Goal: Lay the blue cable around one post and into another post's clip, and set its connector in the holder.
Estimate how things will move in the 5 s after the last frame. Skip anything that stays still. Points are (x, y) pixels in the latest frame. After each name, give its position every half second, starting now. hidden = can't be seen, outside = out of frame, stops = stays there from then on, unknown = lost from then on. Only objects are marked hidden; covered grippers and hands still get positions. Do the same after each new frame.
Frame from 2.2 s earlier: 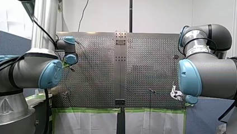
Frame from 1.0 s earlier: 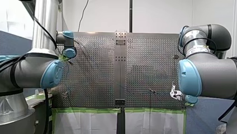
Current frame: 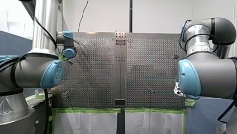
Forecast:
blue cable: (103, 68) (104, 68) (105, 68) (106, 68) (109, 66) (113, 65) (112, 69) stops
robot's right gripper: (184, 92) (182, 88) (179, 80) (177, 70) (178, 59) (180, 48) (181, 53) (180, 54) (180, 54) (179, 57) (178, 56)

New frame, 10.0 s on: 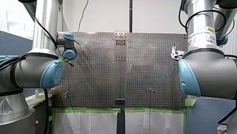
robot's left gripper: (72, 47) (72, 47) (74, 49) (75, 53) (72, 51) (73, 50) (75, 48) (85, 60) (91, 64) (97, 74) (103, 83)

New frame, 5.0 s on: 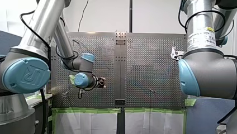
robot's left gripper: (103, 83) (110, 86) (115, 85) (106, 81) (98, 82) (98, 82) (100, 82) stops

